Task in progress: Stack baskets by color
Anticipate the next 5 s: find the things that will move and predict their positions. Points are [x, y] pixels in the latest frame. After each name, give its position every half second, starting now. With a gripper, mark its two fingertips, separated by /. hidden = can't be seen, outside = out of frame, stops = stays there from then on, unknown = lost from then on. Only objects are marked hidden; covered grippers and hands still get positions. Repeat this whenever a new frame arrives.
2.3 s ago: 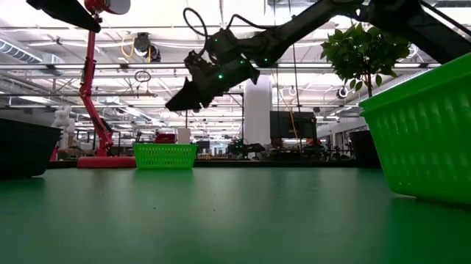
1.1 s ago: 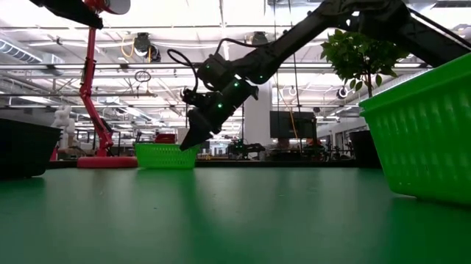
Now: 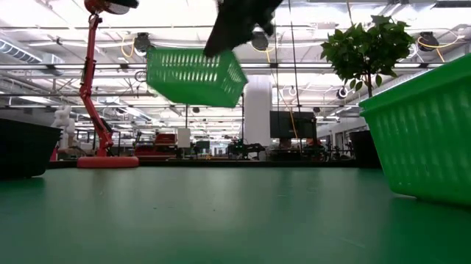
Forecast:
green plastic basket: [196, 76] [211, 45] [210, 33] [211, 15] [227, 17] [242, 18] [346, 14] [434, 20] [431, 67] [427, 97] [428, 114]
robot's left gripper: [137, 4]/outside [192, 18]/[181, 12] [176, 23]/[175, 22] outside outside outside outside outside outside outside outside
robot's right gripper: [205, 54]/[205, 55] outside outside outside outside outside outside outside outside outside outside

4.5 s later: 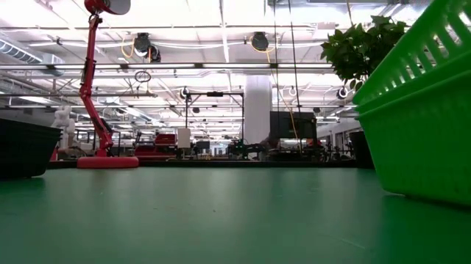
green plastic basket: [427, 99] [428, 114] stops
robot's left gripper: outside outside outside [152, 7]/[144, 1] outside [121, 40]/[119, 39] [97, 35]/[96, 34] [90, 49]/[89, 49] [81, 37]/[81, 37] [77, 35]/[76, 35] [94, 39]/[93, 39]
robot's right gripper: outside outside outside [292, 22]/[290, 22] [302, 3]/[302, 3] [322, 47]/[322, 47] [337, 68]/[337, 68] [347, 74]/[347, 74] [353, 72]/[353, 72] [354, 68]/[354, 68] [357, 61]/[357, 61]

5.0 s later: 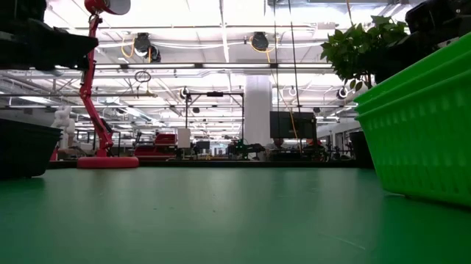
robot's left gripper: [94, 39]/[93, 39] [98, 42]/[98, 42] [96, 40]/[96, 40] [103, 53]/[103, 53] [109, 58]/[107, 57] stops
robot's right gripper: [357, 61]/[357, 61] [367, 59]/[367, 59] [371, 63]/[371, 63] stops

